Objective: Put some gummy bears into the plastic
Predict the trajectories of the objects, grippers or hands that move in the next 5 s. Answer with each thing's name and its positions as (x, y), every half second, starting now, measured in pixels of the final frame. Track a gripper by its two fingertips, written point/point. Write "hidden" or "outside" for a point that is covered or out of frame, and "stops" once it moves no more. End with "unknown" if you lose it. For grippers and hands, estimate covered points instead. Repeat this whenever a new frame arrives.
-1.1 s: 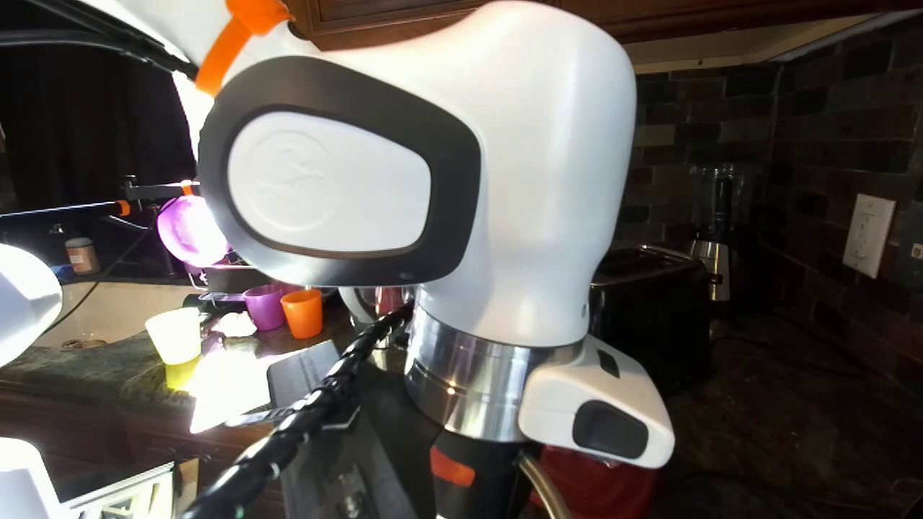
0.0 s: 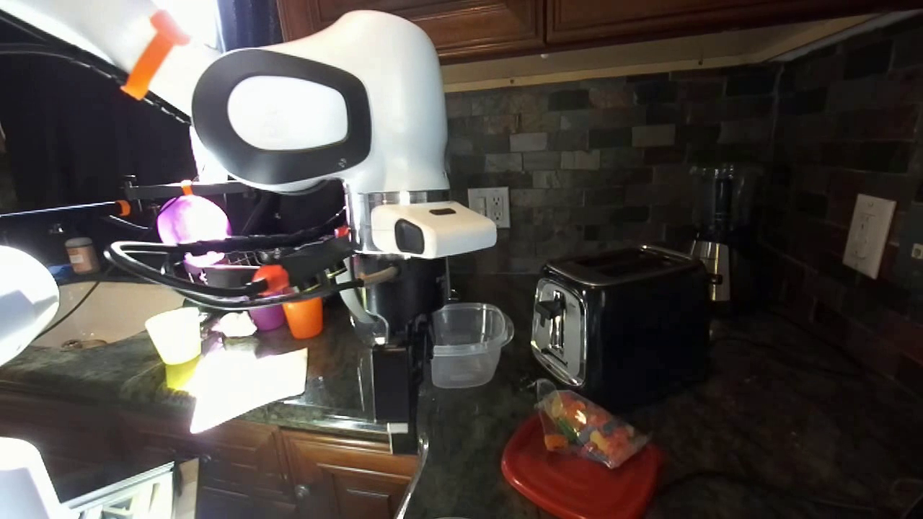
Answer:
small red gummy bear: hidden hidden hidden hidden hidden hidden hidden hidden hidden (460, 463) (446, 486)
gripper: (406, 452)/(420, 397) (406, 446)/(439, 402) (394, 500)/(436, 452) outside/(447, 478) outside/(447, 495) outside/(451, 510) outside outside (468, 483)/(470, 477) (480, 460)/(483, 455) (461, 504)/(466, 493)

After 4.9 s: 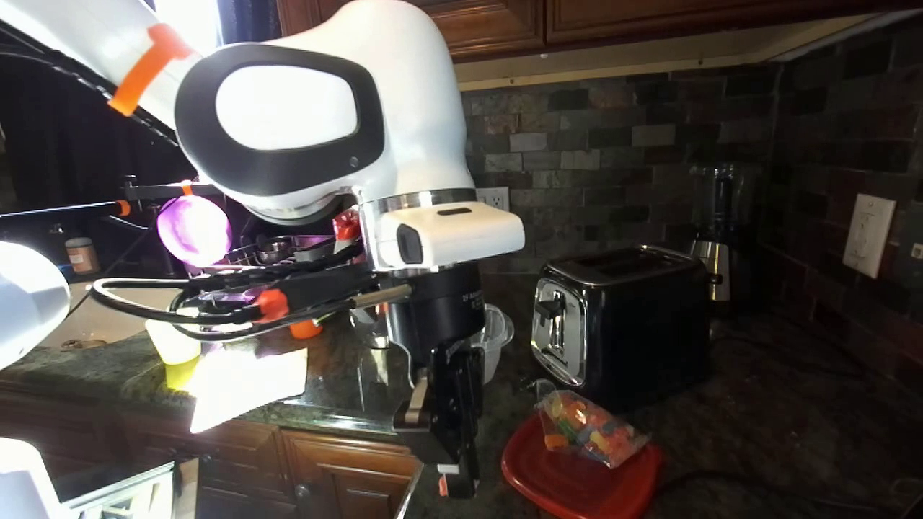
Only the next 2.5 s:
gripper: (463, 496)/(467, 486) outside/(465, 518) outside outside/(445, 479) (351, 512)/(384, 433) (361, 436)/(386, 377)

